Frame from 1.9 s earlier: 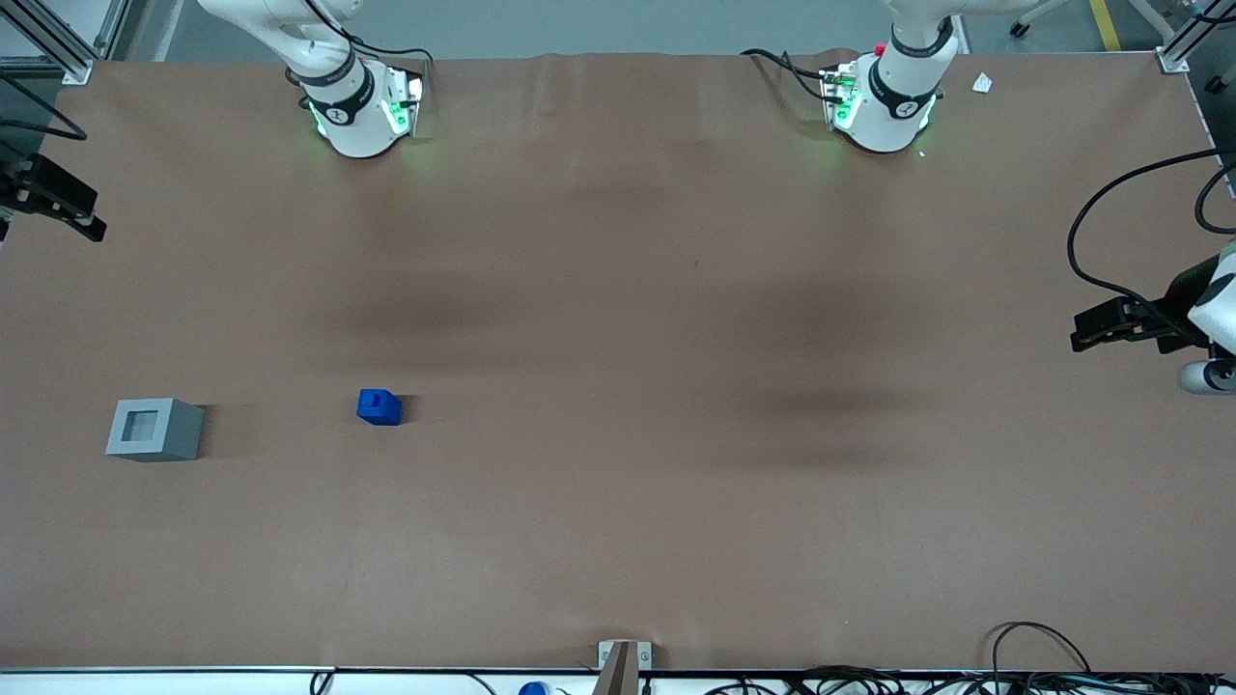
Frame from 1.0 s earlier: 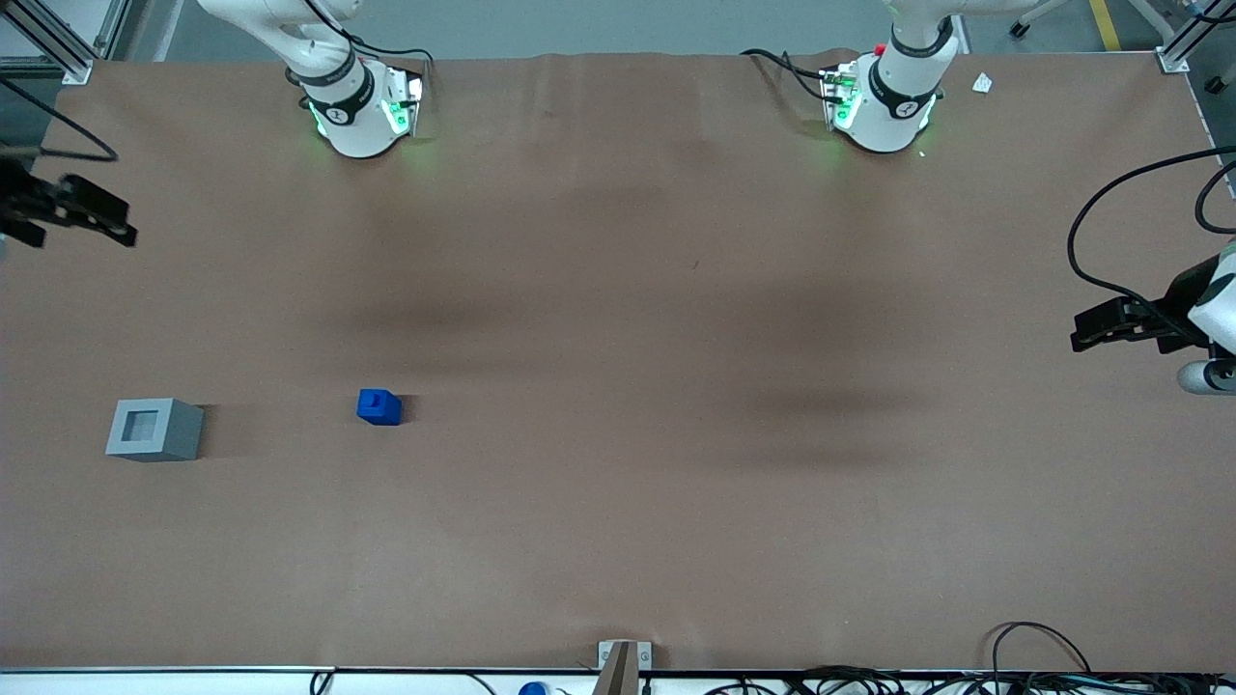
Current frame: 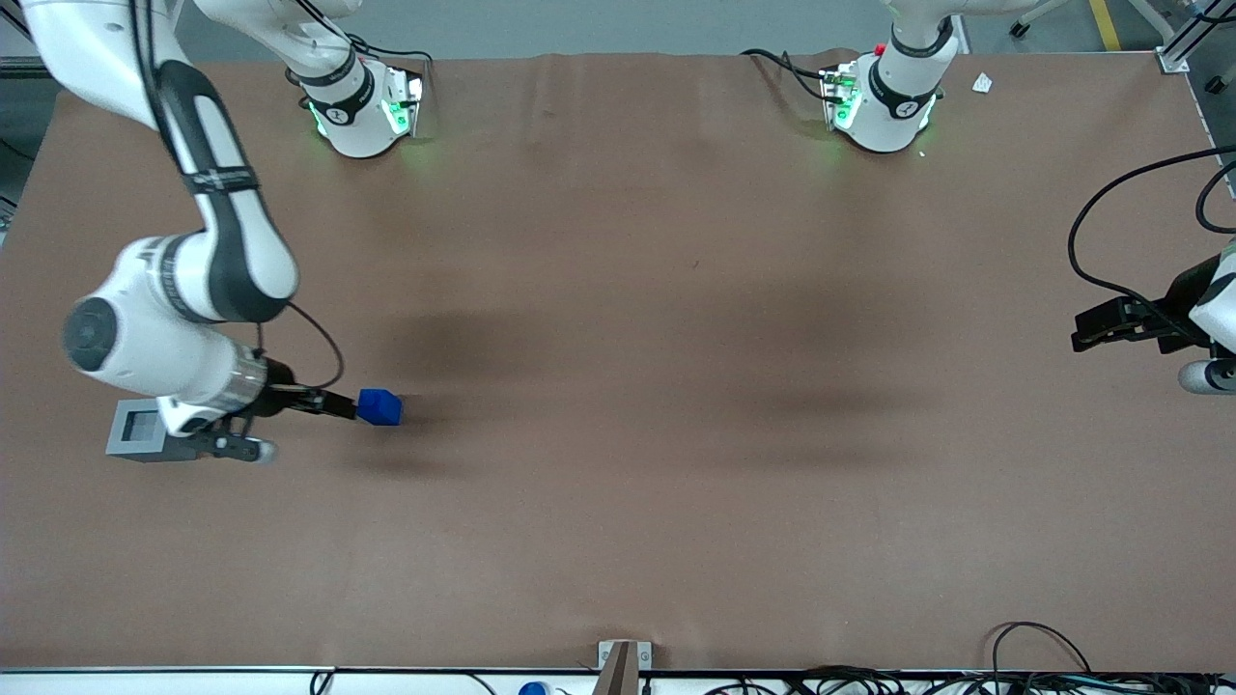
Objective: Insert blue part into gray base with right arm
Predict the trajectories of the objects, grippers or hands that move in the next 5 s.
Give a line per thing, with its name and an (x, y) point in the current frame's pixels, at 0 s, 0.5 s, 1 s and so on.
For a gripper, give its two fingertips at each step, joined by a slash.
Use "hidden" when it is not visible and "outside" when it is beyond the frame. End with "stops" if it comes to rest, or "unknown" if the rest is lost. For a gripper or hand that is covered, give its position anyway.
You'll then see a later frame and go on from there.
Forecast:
blue part: (379, 407) (379, 407) (379, 407) (379, 407) (379, 407) (370, 408) (356, 409) (341, 411) (265, 401) (126, 368) (44, 353)
gripper: (306, 404)/(354, 413) (338, 411)/(388, 416) (336, 408)/(385, 414) (357, 399)/(405, 403) (354, 402)/(401, 408) (356, 405)/(392, 410) (362, 407)/(388, 410) (351, 407)/(378, 411) (243, 407)/(275, 411) (92, 371)/(128, 373) (6, 350)/(43, 348)

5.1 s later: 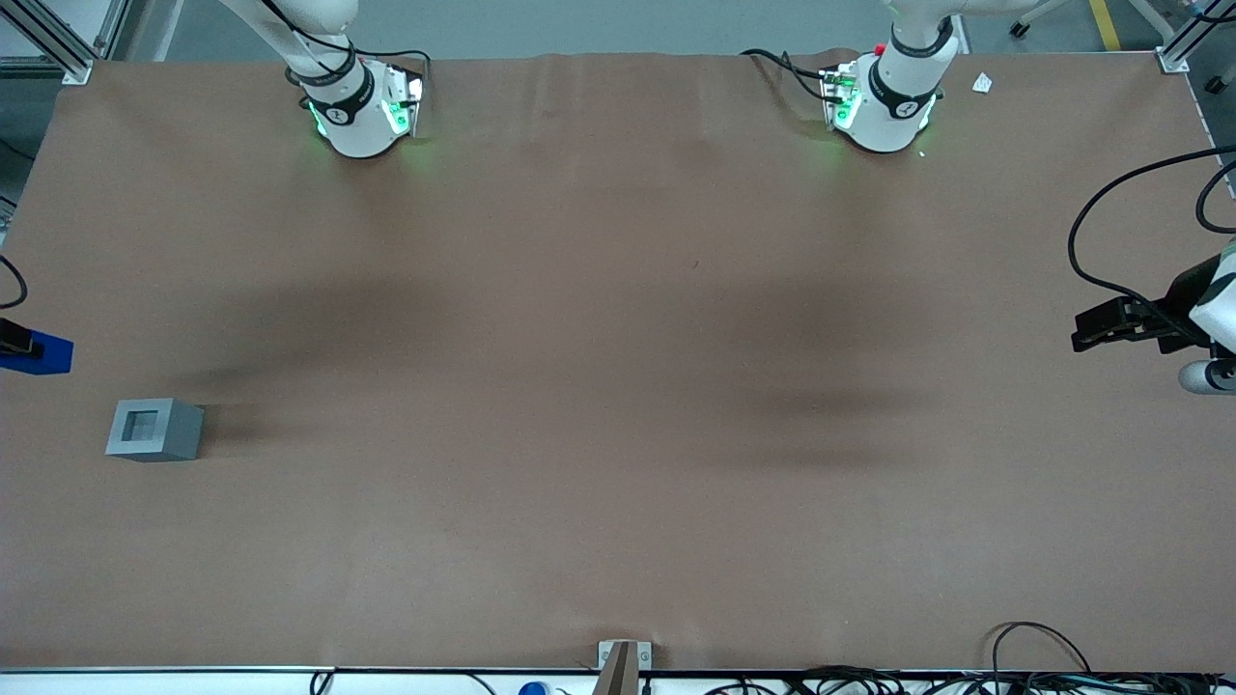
blue part: (33, 351) (95, 412) (104, 421) (112, 421) (118, 421) stops
gripper: (6, 357)/(43, 355) (75, 418)/(106, 415) (82, 423)/(112, 423) (91, 422)/(119, 424) (96, 424)/(124, 424) (99, 423)/(127, 422) (104, 425)/(132, 423) (105, 425)/(133, 424) (90, 427)/(137, 426) (63, 436)/(119, 435) (37, 395)/(103, 396)

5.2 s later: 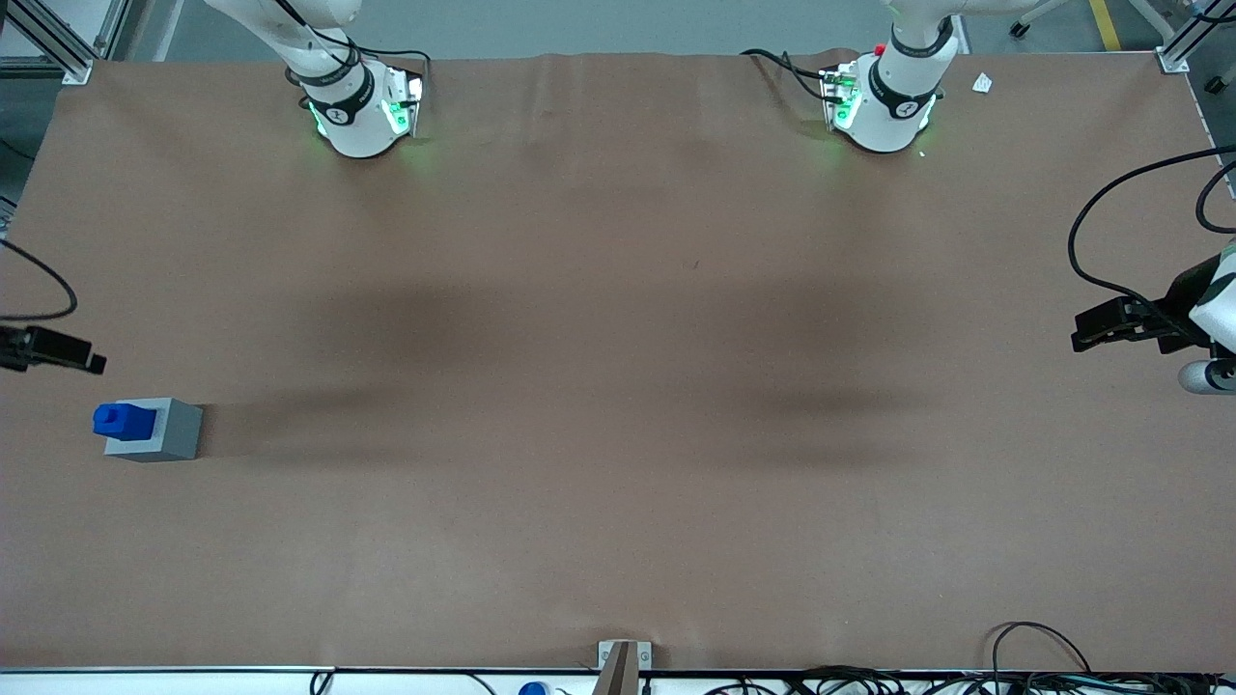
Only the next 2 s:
gripper: (33, 366)/(102, 368) (61, 260)/(139, 262) (70, 252)/(149, 253) (65, 246)/(151, 248) (54, 222)/(142, 224)

